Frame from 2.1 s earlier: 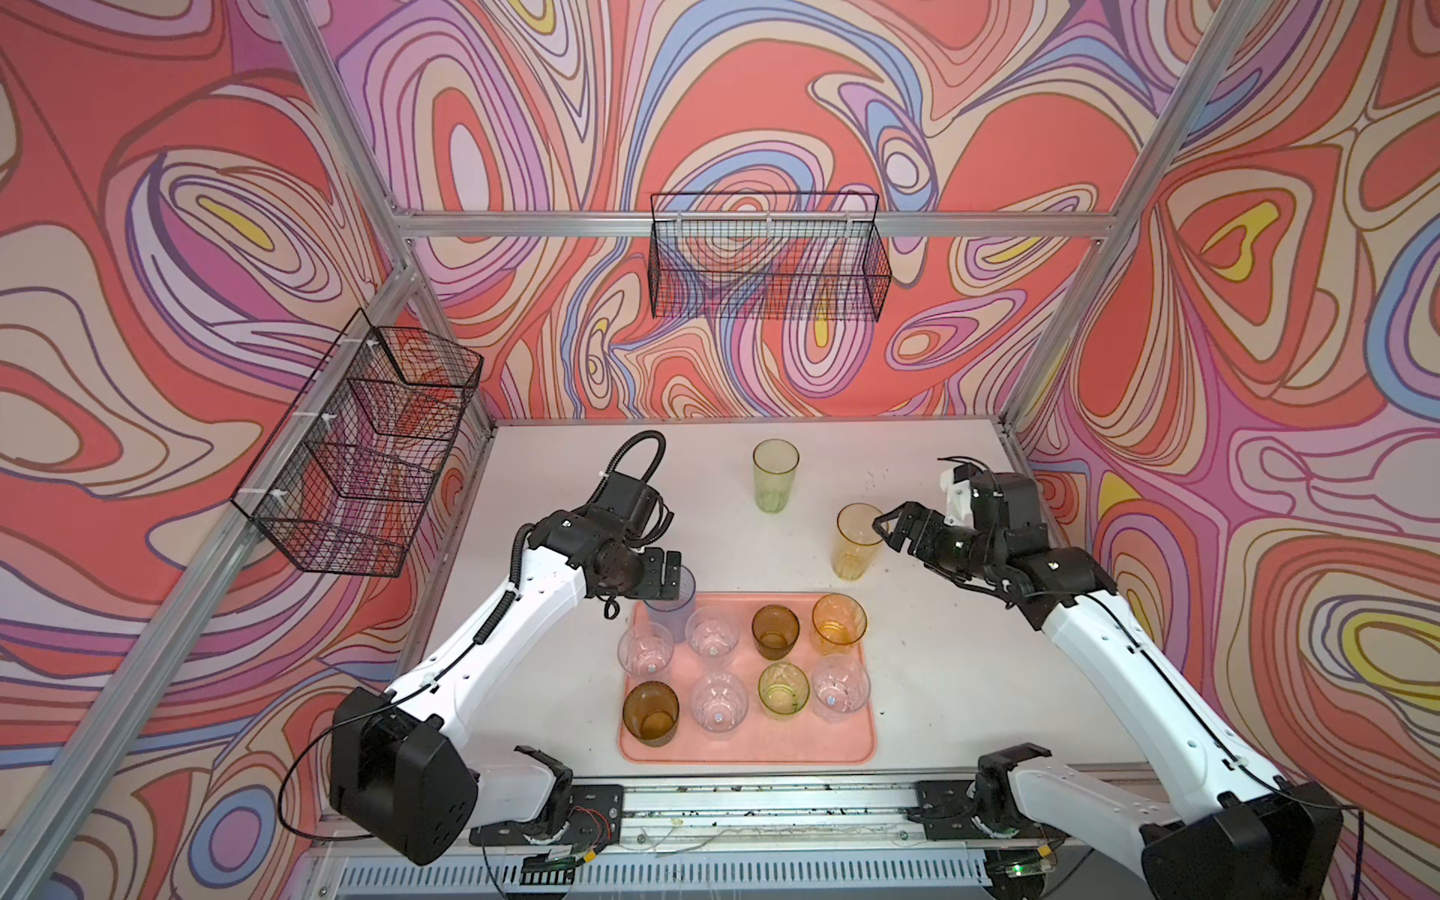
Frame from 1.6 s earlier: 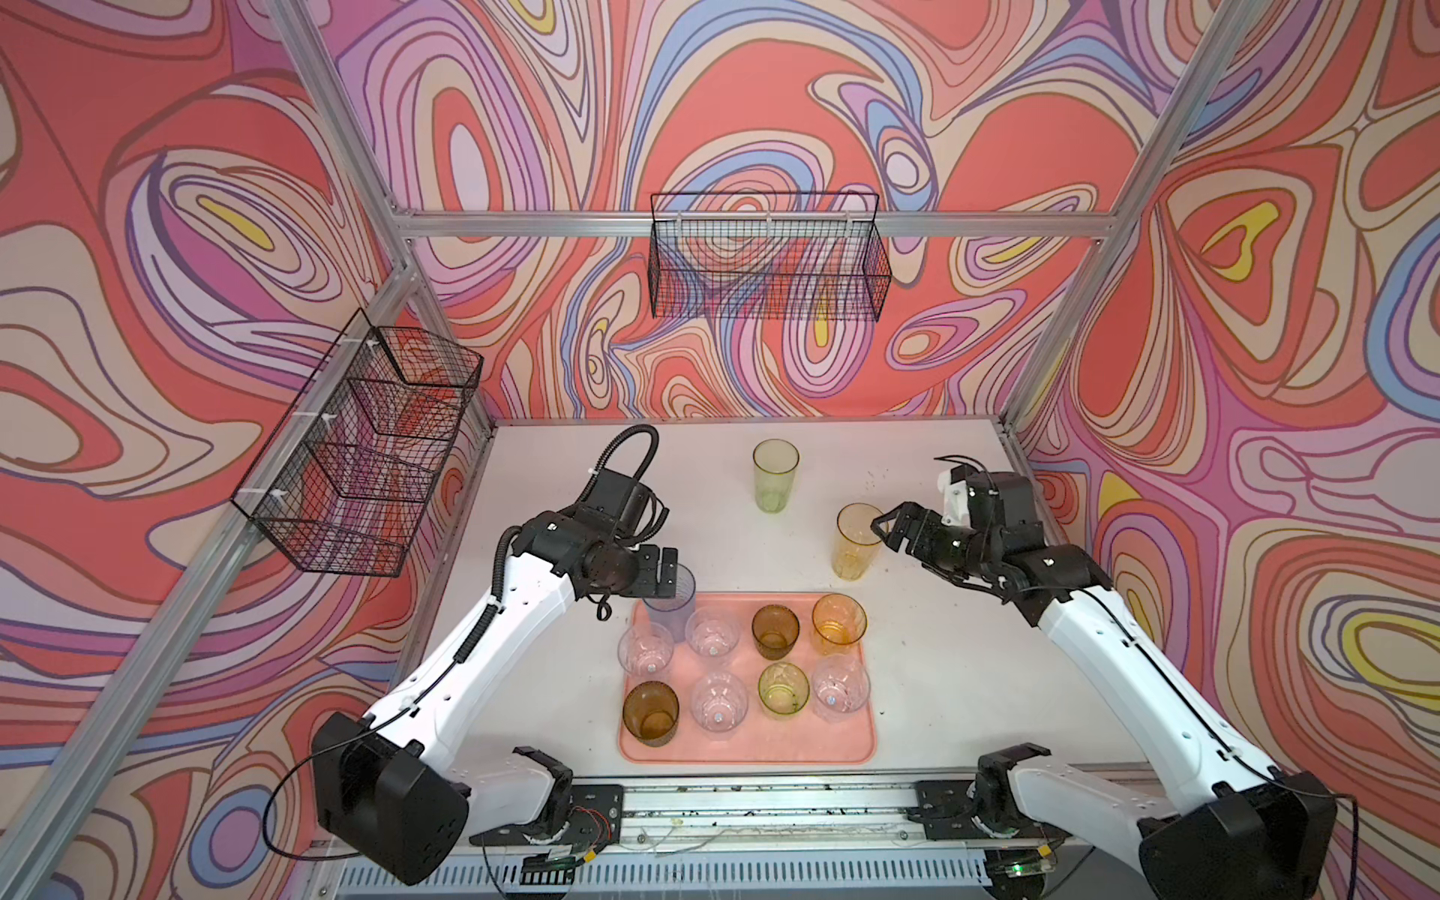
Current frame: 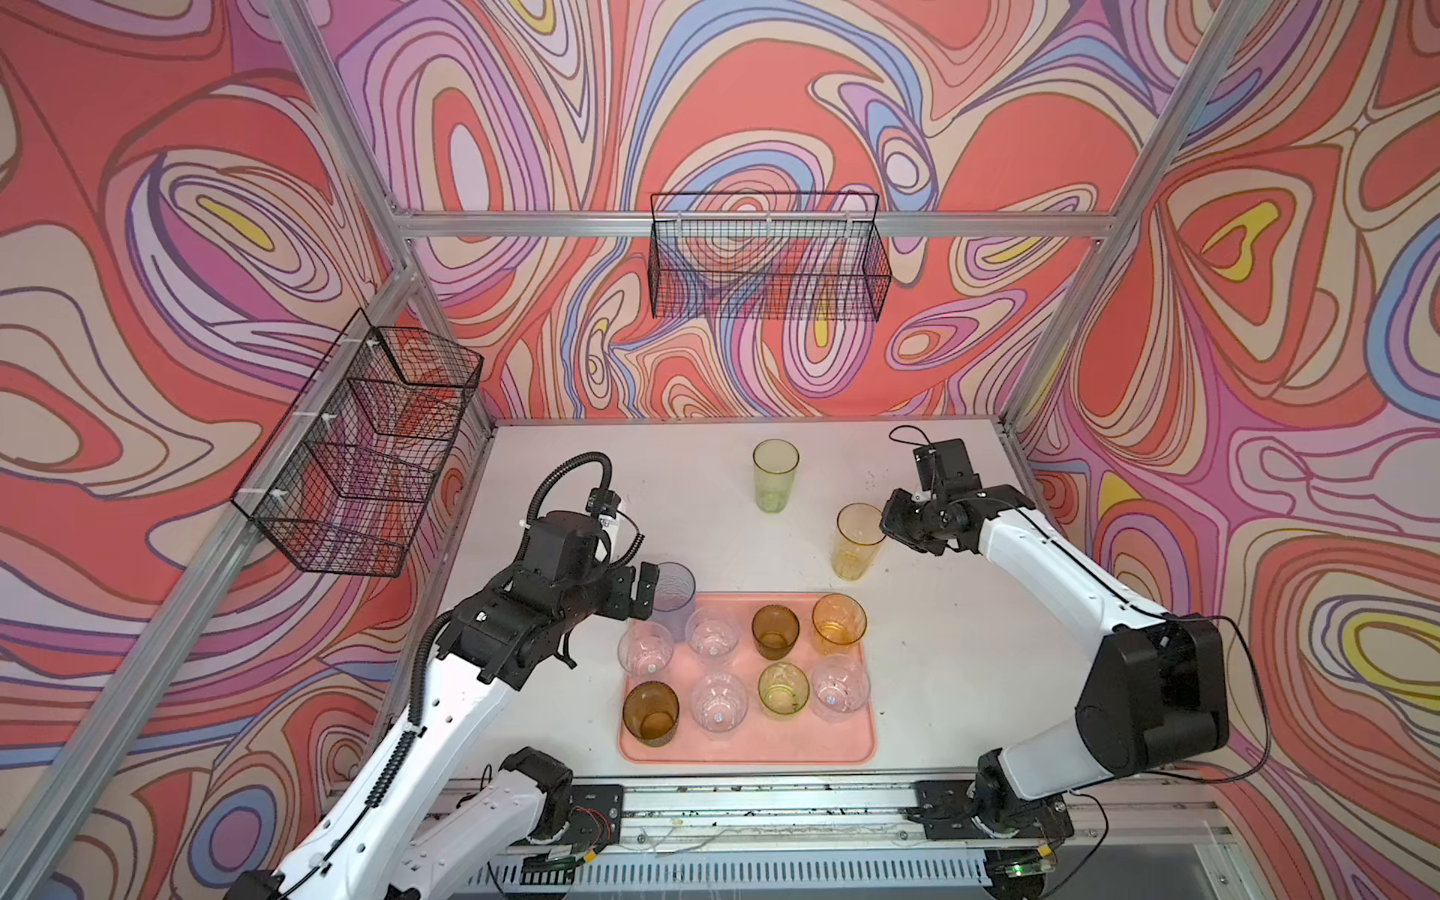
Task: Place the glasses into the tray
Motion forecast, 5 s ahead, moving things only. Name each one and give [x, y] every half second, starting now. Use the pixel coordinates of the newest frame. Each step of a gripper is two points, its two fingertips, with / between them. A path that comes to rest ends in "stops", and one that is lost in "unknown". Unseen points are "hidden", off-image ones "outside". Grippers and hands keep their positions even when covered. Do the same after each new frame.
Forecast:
tall yellow glass: [857, 540] [857, 540] [857, 538] [852, 534] [845, 527] [837, 517] [816, 517] [794, 514] [772, 529] [753, 548] [747, 563]
robot's right gripper: [882, 524]/[893, 529] [884, 526]/[891, 529] [883, 524]/[887, 527] [882, 524]/[882, 524] [879, 524]/[879, 524] [870, 512]/[870, 512] [846, 507]/[846, 507] [827, 505]/[827, 505] [802, 516]/[802, 516] [780, 530]/[780, 530] [770, 544]/[770, 544]

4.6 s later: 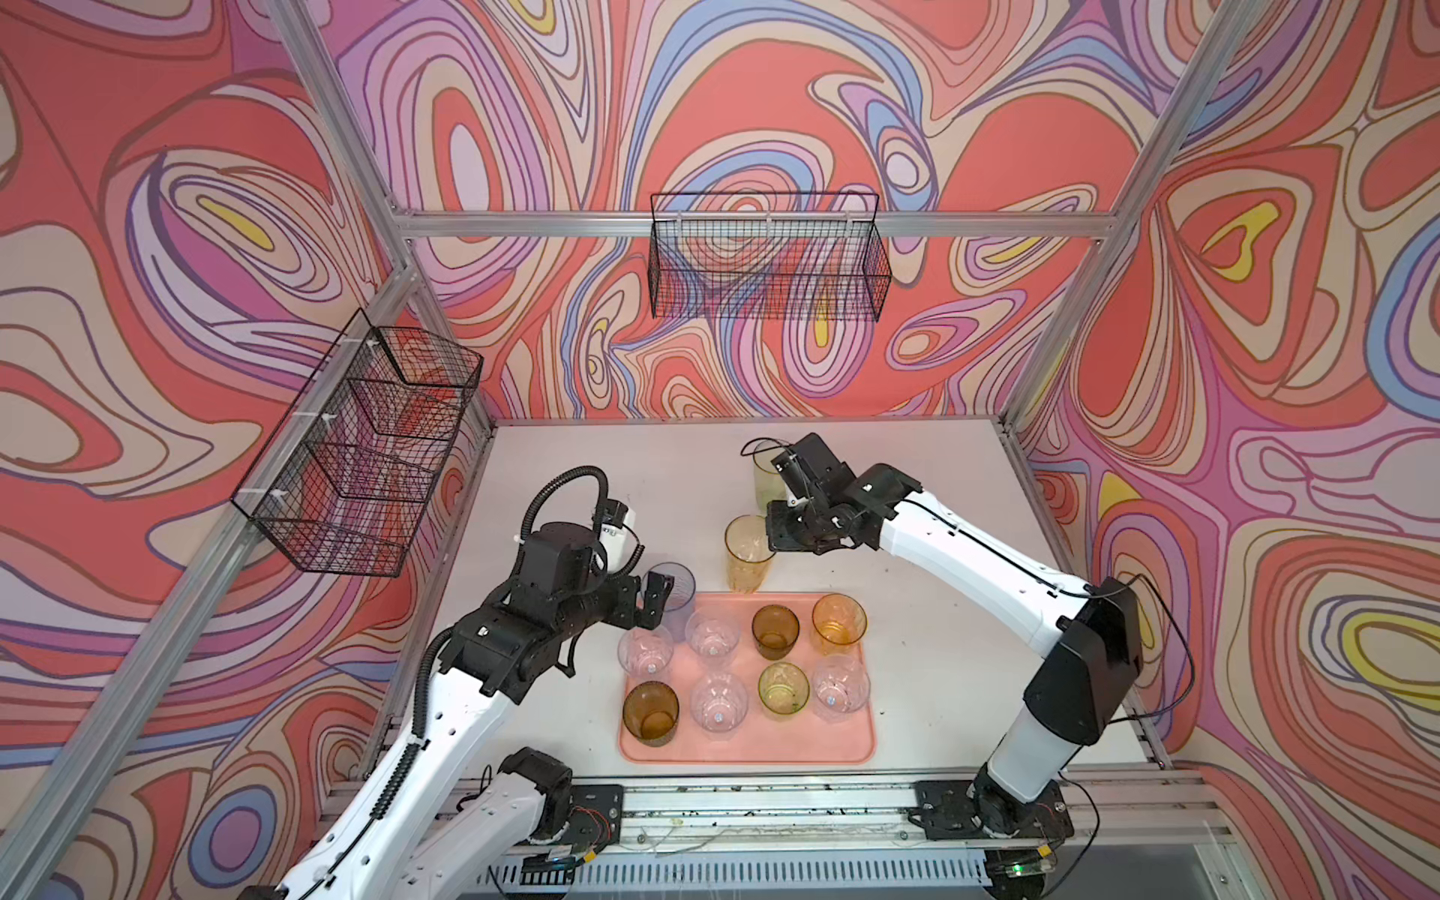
tall yellow glass: [749, 551] [746, 566] [743, 573] [742, 576] [742, 580] [746, 584] stops
robot's right gripper: [776, 535]/[776, 535] [769, 548]/[769, 548] [769, 557]/[769, 557] [768, 561]/[768, 561] [769, 565]/[769, 565] [773, 570]/[773, 570] [776, 576]/[776, 576] [774, 578]/[776, 578] [752, 571]/[790, 571] [753, 553]/[809, 554] [760, 534]/[816, 533]

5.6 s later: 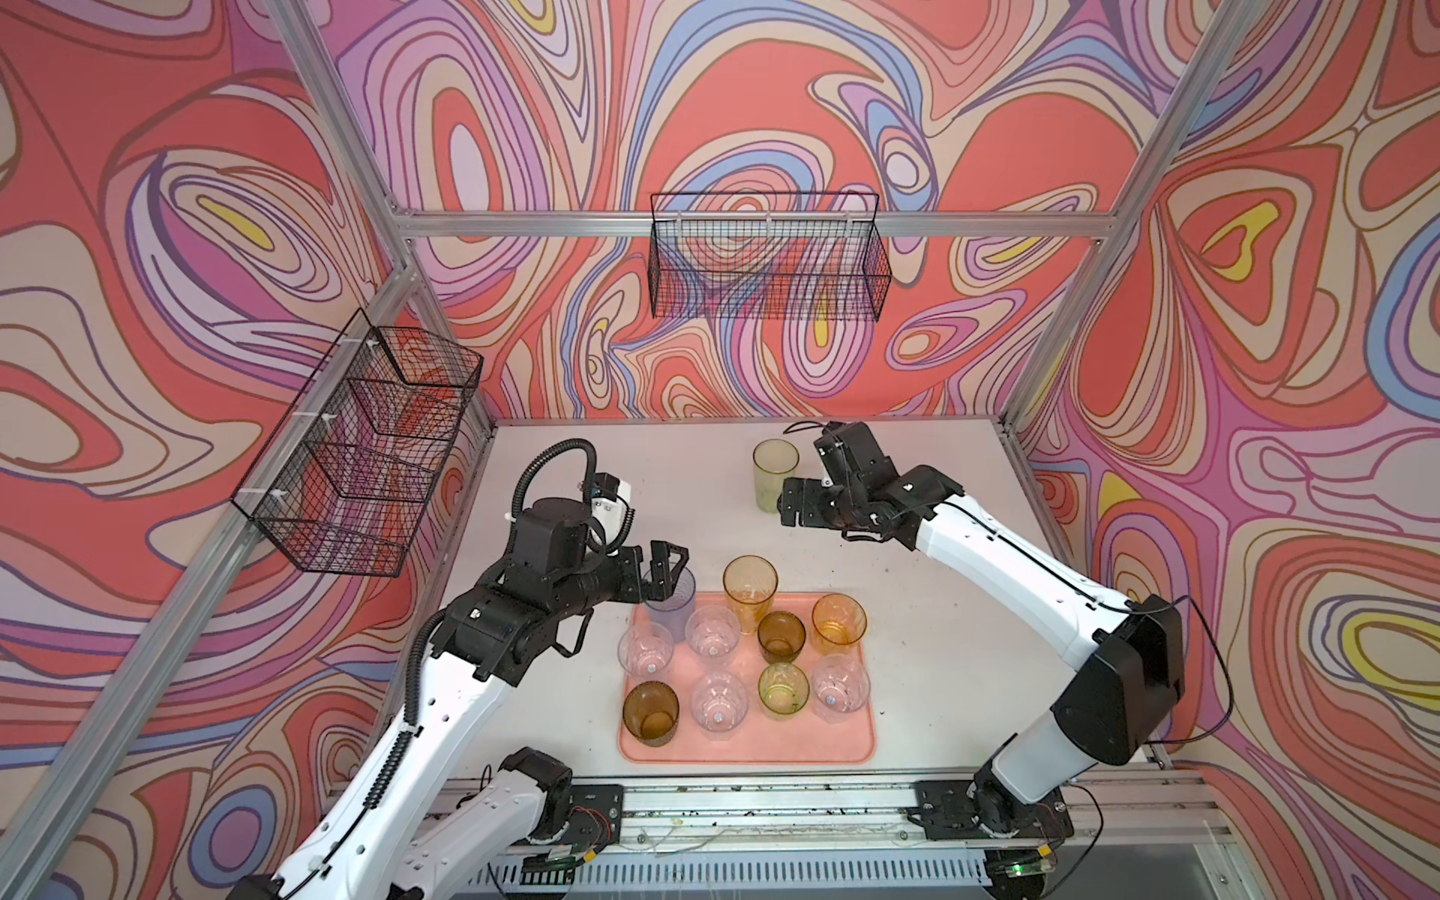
tall green glass: [774, 475] [774, 475] [774, 475] [774, 475] [774, 475] [773, 475] [771, 474] [779, 470] [796, 468] [810, 483] [812, 498]
robot's right gripper: [779, 503]/[832, 508] [791, 476]/[839, 484] [794, 452]/[821, 459] [789, 445]/[805, 451] [791, 453]/[801, 456] [792, 460]/[796, 461] [797, 465]/[797, 465] [808, 457]/[808, 457] [830, 461]/[830, 461] [847, 473]/[847, 473] [852, 483]/[852, 483]

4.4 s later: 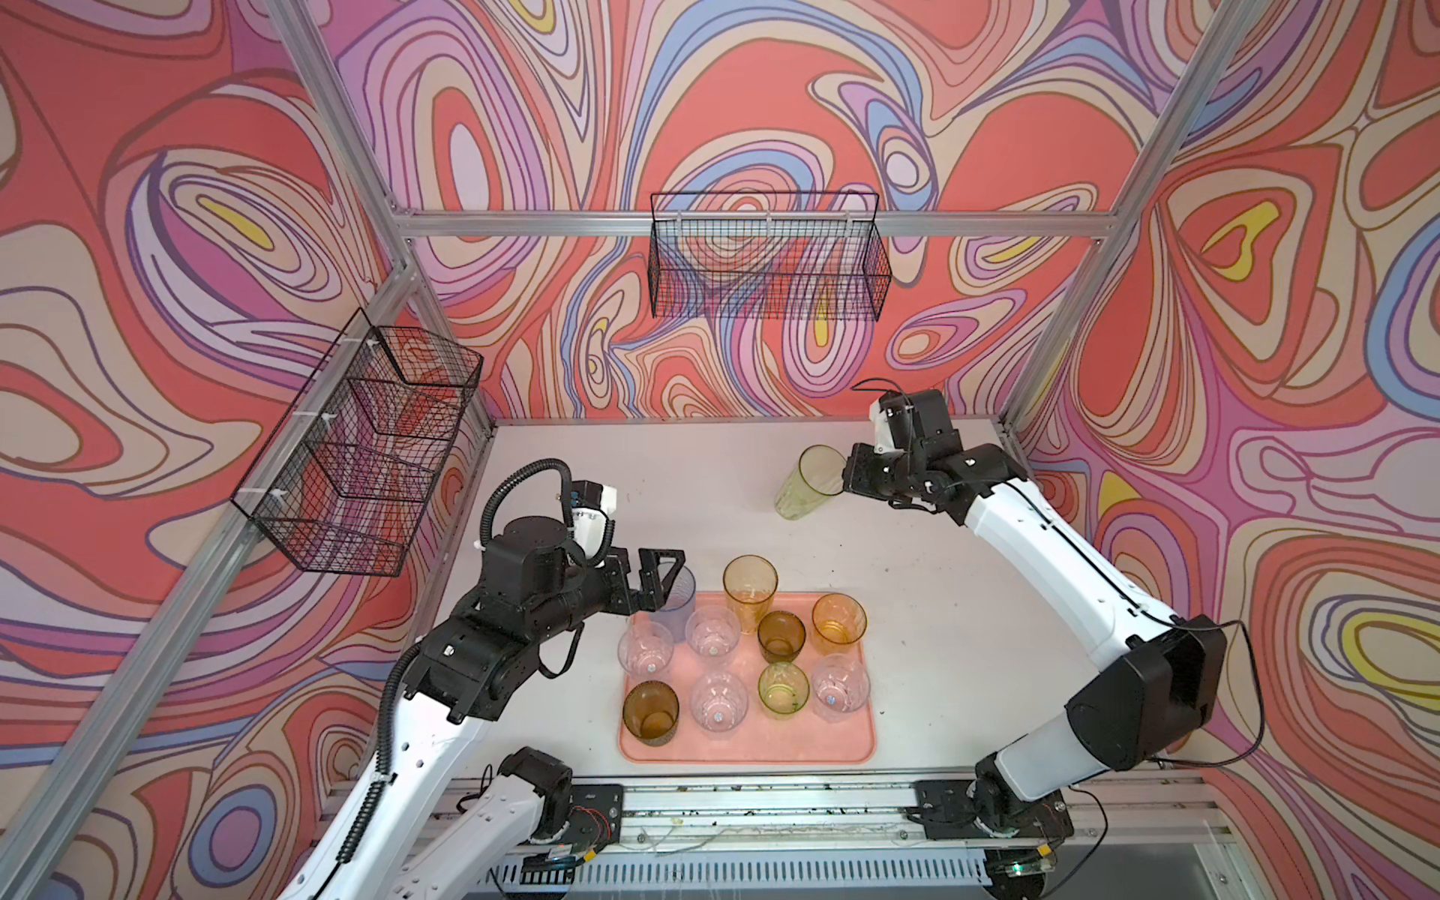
tall green glass: [810, 481] [812, 496] [814, 511] [813, 535] [812, 559] [814, 566] [814, 573] [812, 578] stops
robot's right gripper: [845, 473]/[845, 473] [853, 480]/[853, 480] [849, 500]/[849, 500] [845, 530]/[845, 530] [842, 545]/[842, 545] [842, 553]/[842, 553] [842, 559]/[842, 559] [839, 562]/[839, 562] stops

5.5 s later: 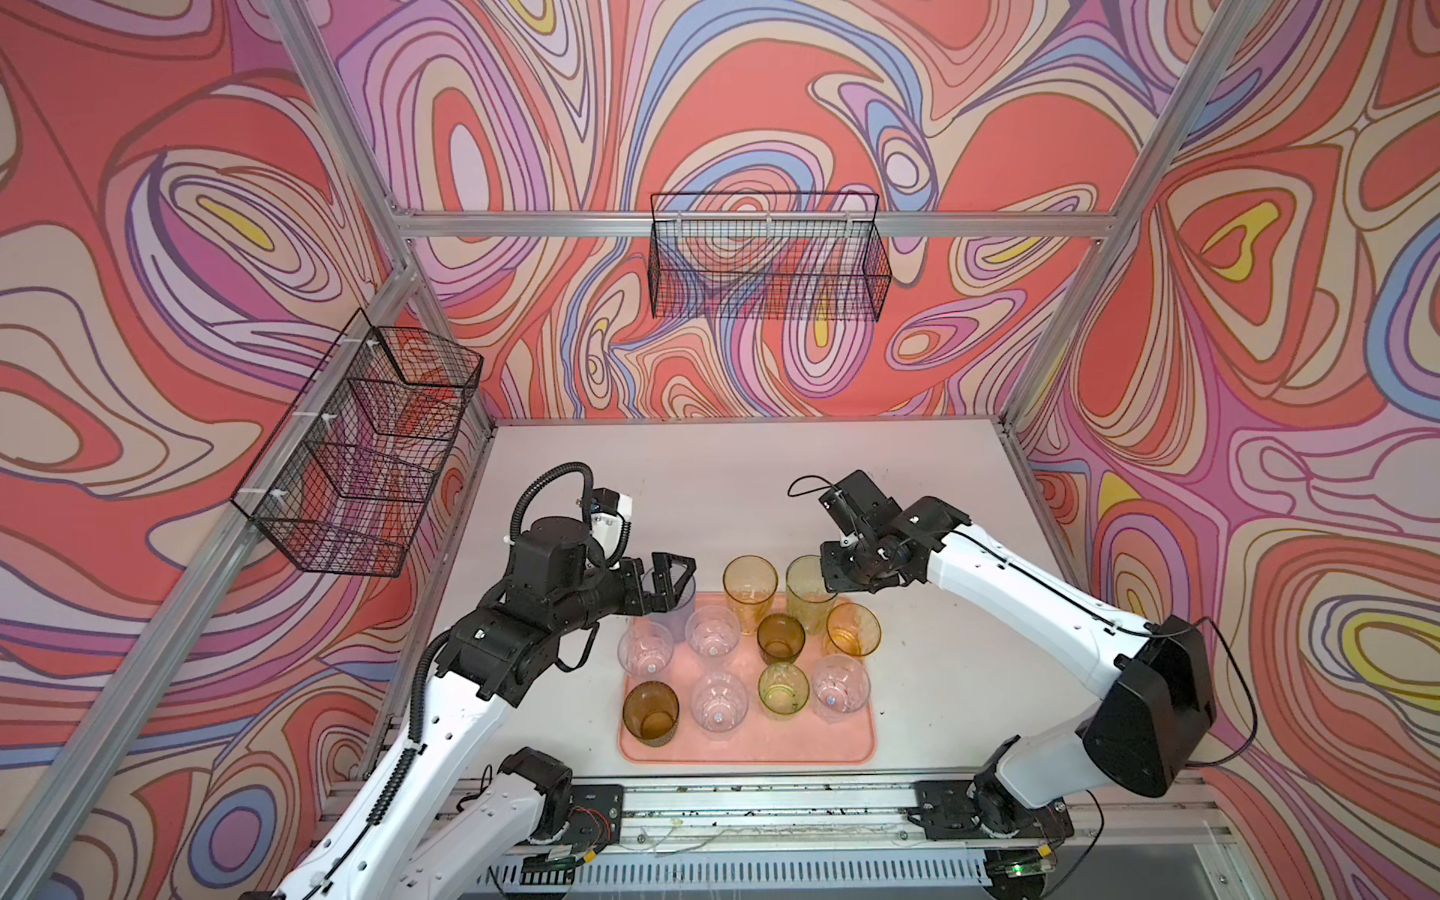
robot's left gripper: [643, 565]/[694, 564] [644, 565]/[694, 565] [643, 565]/[694, 565] [619, 553]/[675, 550] [553, 556]/[616, 541] [528, 589]/[589, 575] [533, 573]/[590, 561] [547, 551]/[604, 547] stops
robot's right gripper: [837, 576]/[837, 576] [836, 578]/[836, 578] [826, 571]/[845, 571] [823, 539]/[880, 540] [885, 489]/[943, 501] [930, 513]/[988, 529] [940, 534]/[993, 551] [922, 515]/[973, 525] stops

